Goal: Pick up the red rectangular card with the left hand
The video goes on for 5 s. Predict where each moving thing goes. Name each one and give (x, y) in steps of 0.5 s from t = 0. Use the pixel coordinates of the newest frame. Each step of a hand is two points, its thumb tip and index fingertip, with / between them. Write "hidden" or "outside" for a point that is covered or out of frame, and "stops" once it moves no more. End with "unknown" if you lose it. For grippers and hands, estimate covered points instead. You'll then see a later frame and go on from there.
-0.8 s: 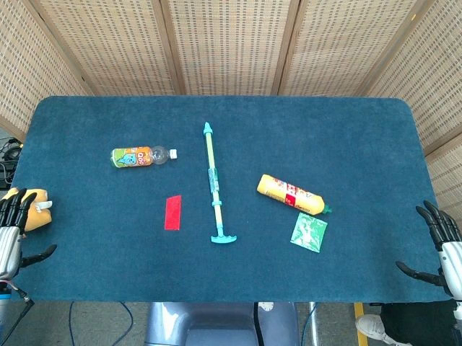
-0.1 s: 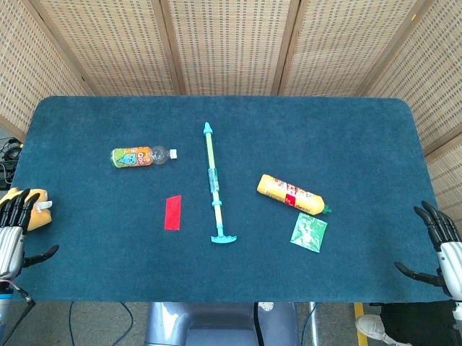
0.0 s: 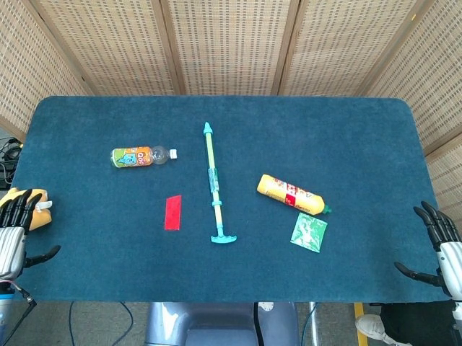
left robot hand: (60, 247)/(41, 194) (66, 246)/(49, 193) (115, 243)/(115, 193) (142, 234)/(147, 191) (154, 233)/(160, 192) (164, 232)/(171, 193) (171, 230)/(178, 193) (173, 224)/(180, 192) (169, 217)/(176, 188) (167, 221)/(174, 190) (166, 230)/(174, 194)
right robot hand: (395, 263)/(414, 208) (392, 265)/(409, 209) (389, 265)/(405, 210) (391, 265)/(408, 208) stops

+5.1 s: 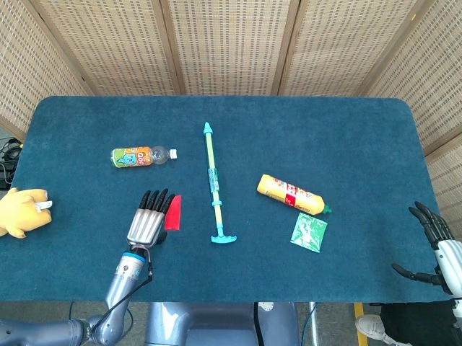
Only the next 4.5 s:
red rectangular card: (173, 213) (173, 213) (173, 211) (173, 211) (173, 209) (173, 207) (173, 205) (172, 192) (177, 185) (186, 199)
left robot hand: (166, 232)/(174, 195) (171, 228)/(178, 194) (172, 225)/(177, 200) (171, 224)/(173, 213) (170, 221)/(171, 215) (169, 217)/(170, 211) (169, 208)/(169, 203) (167, 189)/(168, 185) (168, 182)/(169, 178) (172, 193)/(173, 189)

